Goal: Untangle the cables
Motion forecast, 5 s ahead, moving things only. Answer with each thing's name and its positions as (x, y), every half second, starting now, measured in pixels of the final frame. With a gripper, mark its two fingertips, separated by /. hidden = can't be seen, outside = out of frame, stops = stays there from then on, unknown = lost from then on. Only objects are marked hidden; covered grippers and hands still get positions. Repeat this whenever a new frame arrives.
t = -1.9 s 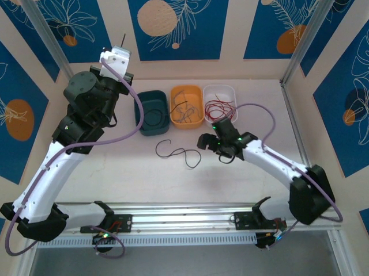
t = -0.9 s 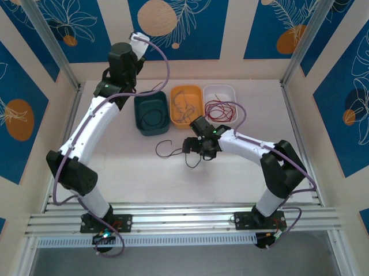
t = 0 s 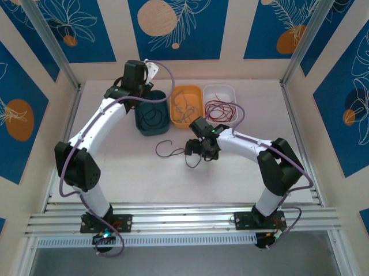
robot's left gripper: (140, 79)/(140, 79) (150, 100)/(150, 100) (151, 105)/(151, 105) (151, 103)/(151, 104) (147, 103)/(156, 109) (138, 95)/(156, 102) (126, 120)/(147, 122) (122, 131)/(142, 130) (125, 132)/(145, 130) (148, 150)/(164, 153) (162, 146)/(176, 151)
robot's right gripper: (191, 152)/(209, 155) (195, 148)/(213, 152) (196, 150)/(214, 153) (197, 151)/(215, 154) (198, 151)/(216, 154) (198, 152)/(216, 155) (199, 155)/(217, 158) (195, 154)/(214, 156) (195, 162)/(209, 161) (204, 163)/(209, 163) (204, 164)/(209, 163)

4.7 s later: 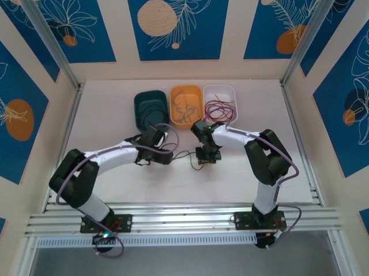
black cable: (183, 156) (183, 156) (183, 156) (184, 156) (182, 156) (170, 153) (159, 151) (155, 146) (157, 141) (159, 136) (158, 130)
robot's left gripper: (154, 153)/(168, 157) (167, 142)/(180, 147) (169, 144)/(177, 147) (163, 146)/(163, 146) (145, 141)/(147, 141) (145, 144)/(157, 146) (151, 157)/(163, 159) (155, 159)/(162, 161) (153, 152)/(153, 152) (153, 135)/(154, 135) (156, 111)/(156, 111)
robot's right gripper: (204, 164)/(208, 163) (204, 164)/(208, 163) (204, 164)/(208, 164) (209, 165)/(214, 166) (217, 166)/(227, 167) (211, 158)/(225, 159) (212, 154)/(228, 157) (212, 154)/(227, 157) (213, 155)/(228, 158) (219, 150)/(234, 154) (224, 149)/(239, 155)

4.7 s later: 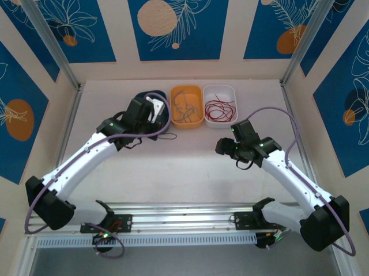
black cable: (160, 133) (157, 128) (154, 122) (151, 118) stops
robot's left gripper: (157, 124)/(157, 124) (154, 106)/(154, 106) (154, 109)/(154, 109) (152, 110)/(152, 110) (146, 115)/(146, 115) (139, 110)/(149, 112) (132, 95)/(150, 96) (114, 109)/(136, 108) (100, 140)/(123, 139) (103, 140)/(125, 140) (109, 136)/(129, 137)
robot's right gripper: (221, 148)/(236, 153) (225, 149)/(240, 155) (225, 149)/(240, 155) (225, 149)/(240, 155) (225, 150)/(240, 156) (224, 149)/(239, 155) (223, 149)/(239, 155) (230, 144)/(251, 152) (242, 146)/(264, 152) (246, 143)/(267, 146) (246, 137)/(266, 140)

